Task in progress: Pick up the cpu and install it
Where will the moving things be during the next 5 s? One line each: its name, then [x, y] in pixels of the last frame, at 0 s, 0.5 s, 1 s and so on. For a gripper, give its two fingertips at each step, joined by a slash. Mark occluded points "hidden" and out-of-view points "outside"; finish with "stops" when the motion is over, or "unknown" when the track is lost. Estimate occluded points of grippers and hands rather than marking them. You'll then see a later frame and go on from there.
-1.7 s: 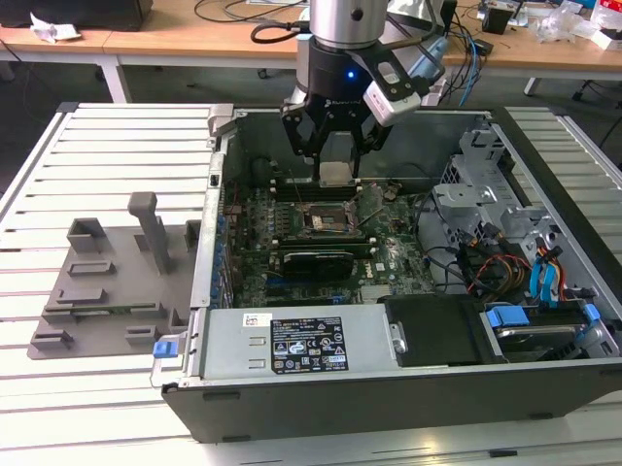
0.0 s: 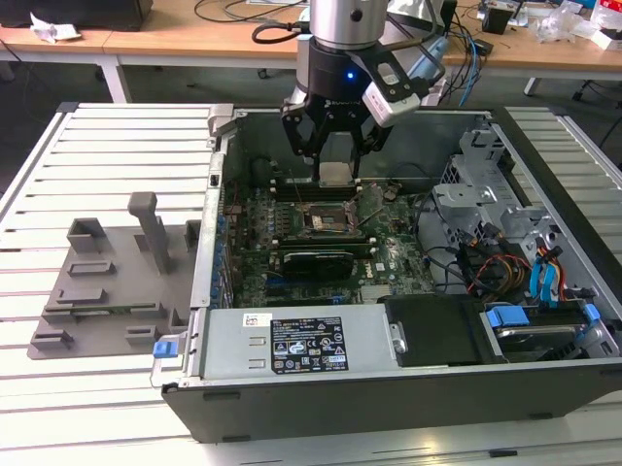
square silver CPU chip: [335, 174] [333, 175] [331, 176] [330, 177] [329, 177] [328, 177] [327, 177] stops
gripper: [350, 179]/[318, 181] [349, 181]/[317, 180] [348, 183]/[316, 179] [347, 184]/[315, 179] [346, 185]/[315, 178] [345, 186]/[315, 178] [344, 187]/[314, 178] [343, 188]/[314, 177] [341, 189]/[314, 177] stops

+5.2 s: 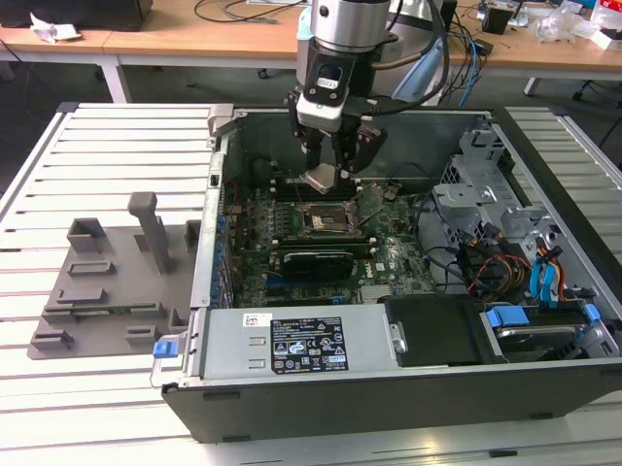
gripper: [337, 191]/[313, 175] [335, 192]/[314, 174] [333, 192]/[314, 174] [331, 192]/[314, 173] [330, 192]/[314, 173] [327, 193]/[315, 173] [325, 193]/[316, 172] [323, 192]/[316, 172] stops

